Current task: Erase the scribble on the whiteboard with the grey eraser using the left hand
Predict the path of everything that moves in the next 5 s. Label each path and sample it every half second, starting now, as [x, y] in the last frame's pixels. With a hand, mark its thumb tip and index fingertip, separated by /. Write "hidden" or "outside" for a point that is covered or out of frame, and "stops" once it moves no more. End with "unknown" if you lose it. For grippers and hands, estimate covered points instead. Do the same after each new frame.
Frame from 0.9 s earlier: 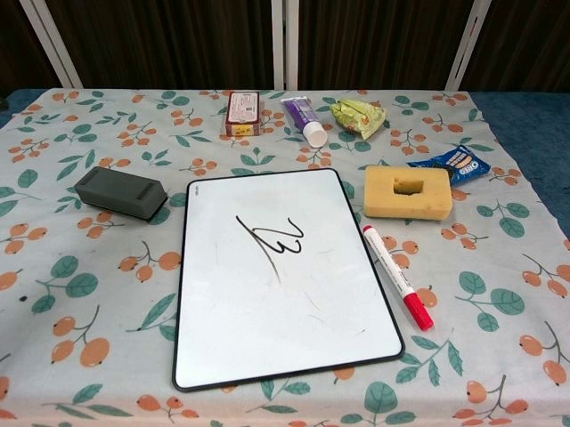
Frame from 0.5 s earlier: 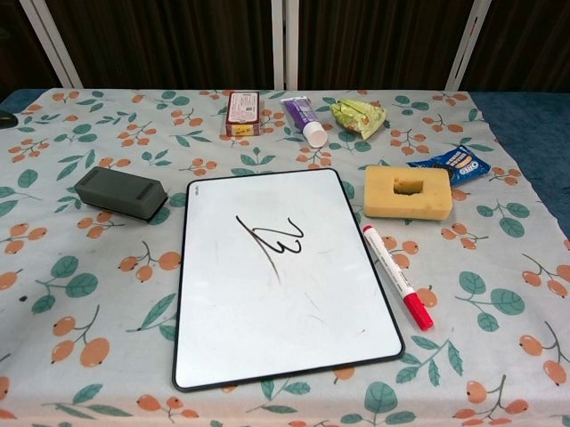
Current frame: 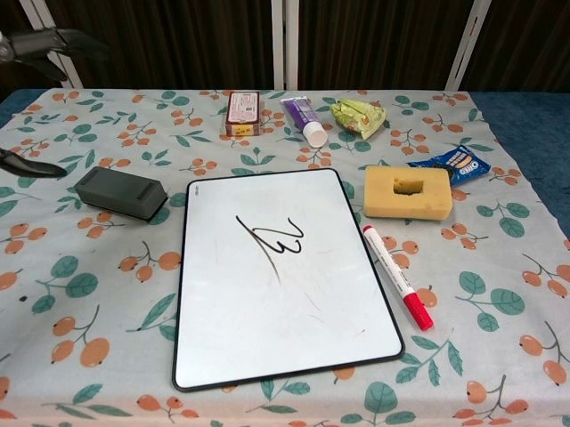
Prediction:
grey eraser: [121, 193] [121, 193] [121, 193] [122, 193] [137, 197] [211, 233] [260, 266] [266, 266] [263, 216] [265, 194] [282, 243]
left robot hand: [66, 173]/[109, 55] [126, 213]/[183, 155] [118, 209]/[153, 180] [116, 207]/[145, 180] [133, 211]/[160, 182] [205, 249]/[237, 213] [254, 284]/[288, 246] [265, 285]/[295, 249] [265, 234]/[288, 201] [268, 210]/[288, 179] [281, 261]/[309, 226]

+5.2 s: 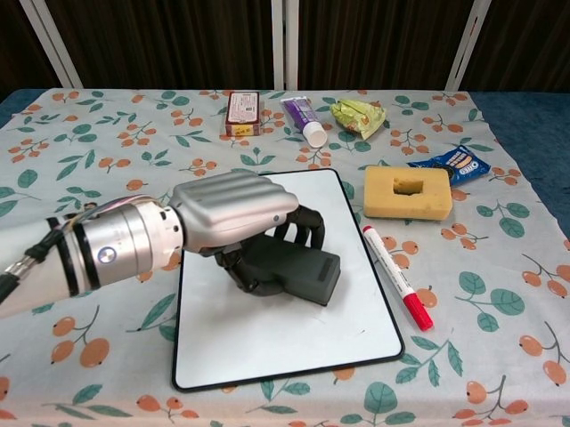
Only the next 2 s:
grey eraser: [286, 268] [216, 258] [155, 176] [126, 169] [125, 173]
left robot hand: [284, 287]/[316, 252] [210, 278]/[250, 240] [154, 191]/[178, 158] [122, 181]/[150, 124] [84, 170]/[102, 90]

